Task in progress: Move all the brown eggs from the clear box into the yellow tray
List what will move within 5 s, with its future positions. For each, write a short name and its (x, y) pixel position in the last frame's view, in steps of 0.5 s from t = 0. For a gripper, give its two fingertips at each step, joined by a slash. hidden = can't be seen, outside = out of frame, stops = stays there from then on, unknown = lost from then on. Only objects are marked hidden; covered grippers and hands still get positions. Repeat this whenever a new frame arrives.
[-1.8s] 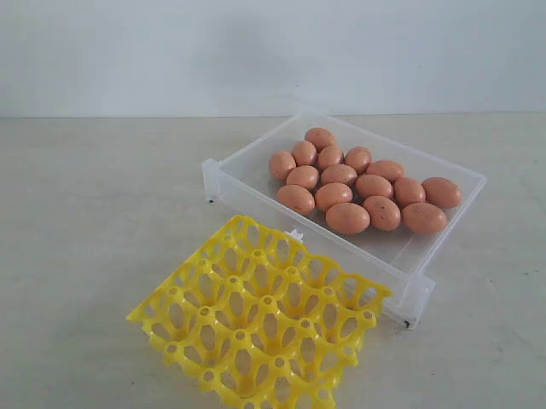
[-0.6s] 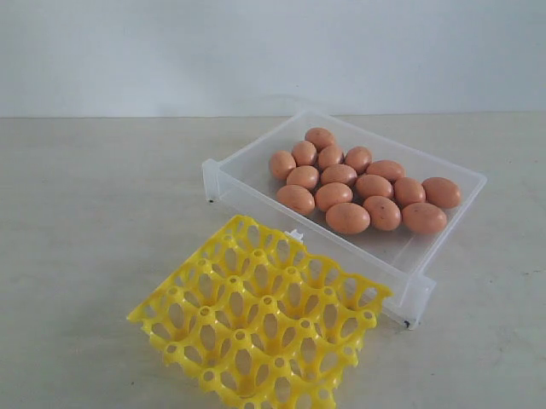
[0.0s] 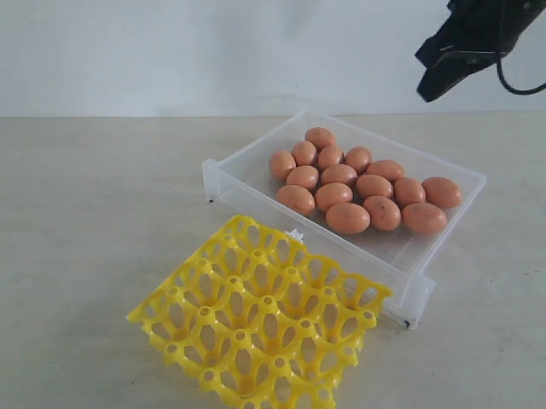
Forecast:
brown egg: (424, 218) (424, 218) (424, 218) (424, 218) (416, 218) (303, 215) (190, 212) (121, 228) (118, 268) (115, 287) (149, 285)
brown egg: (381, 213) (381, 213) (381, 213) (381, 213) (375, 212) (367, 213) (359, 213) (354, 214) stops
brown egg: (347, 218) (347, 218) (347, 218) (347, 218) (346, 220) (335, 220) (324, 219) (317, 219) stops
robot's right gripper: (425, 92)/(425, 92) (393, 158)/(408, 141) (414, 223)/(424, 203) (409, 214)/(419, 193) (406, 228)/(417, 210) (383, 197)/(401, 183) (218, 115)/(232, 120) (112, 244)/(132, 214) (104, 284)/(126, 260) (131, 314)/(138, 287) (154, 311)/(161, 278)

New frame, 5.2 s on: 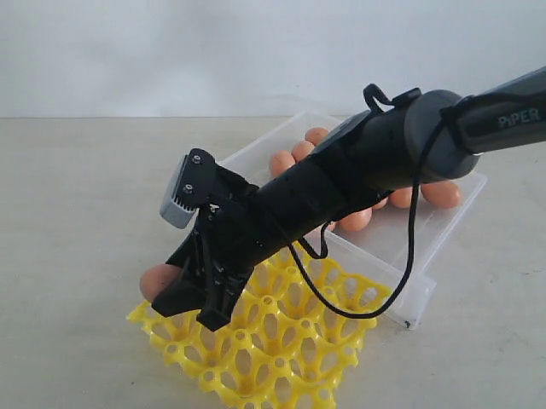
brown egg: (162, 284) (165, 297) (160, 294) (153, 303) (158, 312) (161, 317) (163, 319) (159, 308) (160, 303) stops
robot's right gripper: (161, 307)/(170, 273) (161, 316)/(173, 285) (158, 316)/(170, 285) (149, 327)/(161, 294) (157, 337)/(168, 303) (162, 343)/(172, 310) (161, 344)/(173, 311) (156, 349)/(177, 300) (157, 257)/(184, 211) (284, 86)/(284, 85) (460, 70)/(460, 70)

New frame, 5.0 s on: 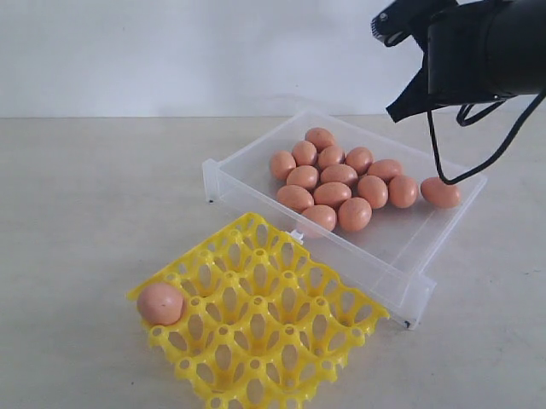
brown egg: (403, 192) (403, 192) (403, 192) (403, 192) (402, 192) (402, 195) (404, 194) hidden (288, 69) (256, 128) (216, 203)
brown egg: (354, 214) (354, 214) (354, 214) (354, 214) (354, 215) (352, 220) (355, 217) (358, 216) (375, 210) stops
brown egg: (372, 192) (372, 192) (372, 192) (372, 192) (371, 193) (367, 199) (370, 197) (377, 195) (386, 191) stops
brown egg: (317, 219) (317, 219) (317, 219) (317, 219) (317, 219) (318, 219) (326, 221) (328, 221) (346, 217) stops
robot's right gripper: (460, 70)/(460, 70) (401, 66)/(401, 66) (414, 163)/(414, 162) (381, 172)/(416, 169) (379, 176)/(414, 174) (385, 198)/(420, 196) (387, 184)/(415, 180) (367, 152)/(399, 149) (314, 74)/(342, 85) (156, 168)/(171, 168) (177, 269)/(187, 245)

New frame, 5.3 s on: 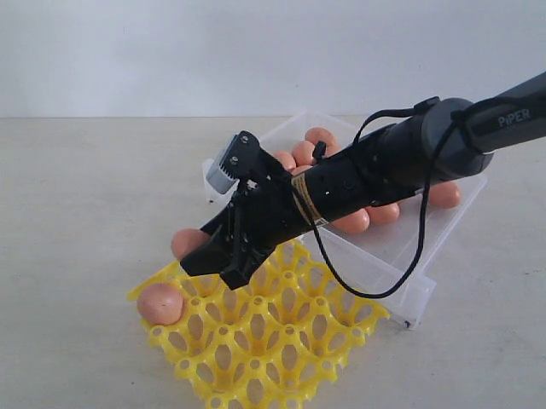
brown egg: (192, 247) (192, 257) (191, 267) stops
brown egg: (378, 209) (378, 209) (378, 209) (378, 209) (378, 209) (378, 209) (378, 209) (378, 209) (378, 209) (377, 206) (365, 189)
robot's right gripper: (187, 268)/(199, 243) (180, 288)/(192, 263) (182, 291)/(198, 256) (160, 226)/(188, 203) (285, 84)/(287, 84) (418, 215)/(418, 214) (398, 243)/(398, 242) (370, 220)/(390, 196) (362, 204)/(381, 179) (364, 222)/(380, 196) (362, 222)/(378, 203)

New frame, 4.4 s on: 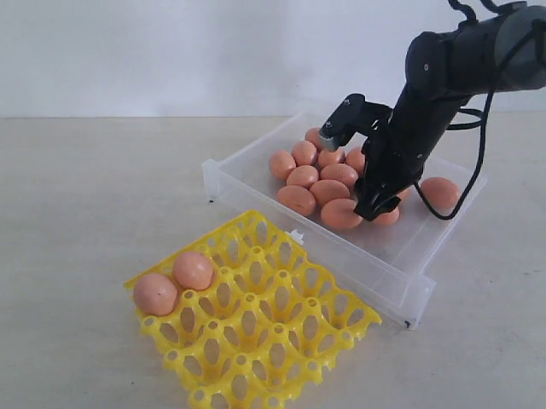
brown egg: (380, 209) (367, 193) (355, 176) (343, 160) hidden hidden (210, 214) (225, 227) (225, 219) (224, 229) (224, 236)
robot's right gripper: (364, 216)/(381, 190) (363, 224)/(378, 205) (335, 155)/(361, 145) (332, 173)/(358, 151) outside (153, 48)/(180, 50) (195, 218)/(216, 210) (211, 228)/(232, 214) (207, 227)/(228, 214) (206, 238)/(226, 224) (210, 247)/(229, 231)

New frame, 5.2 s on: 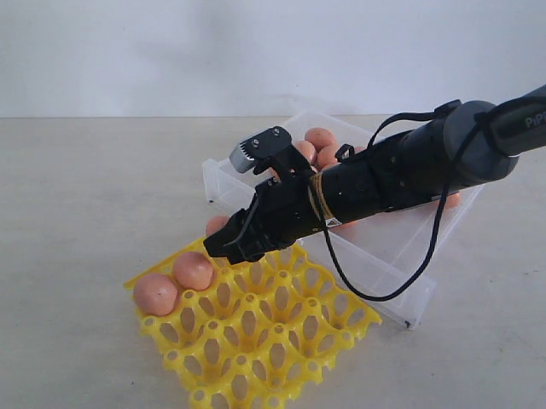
brown egg: (224, 236) (226, 250) stops
robot's right gripper: (210, 247)/(229, 231) (209, 247)/(231, 230) (205, 249)/(234, 227) (223, 224)/(224, 224) (230, 255)/(231, 255) (252, 207)/(252, 207) (370, 111)/(370, 111) (430, 168)/(430, 168) (385, 183)/(393, 161) (375, 209)/(384, 189) (364, 203)/(378, 190)

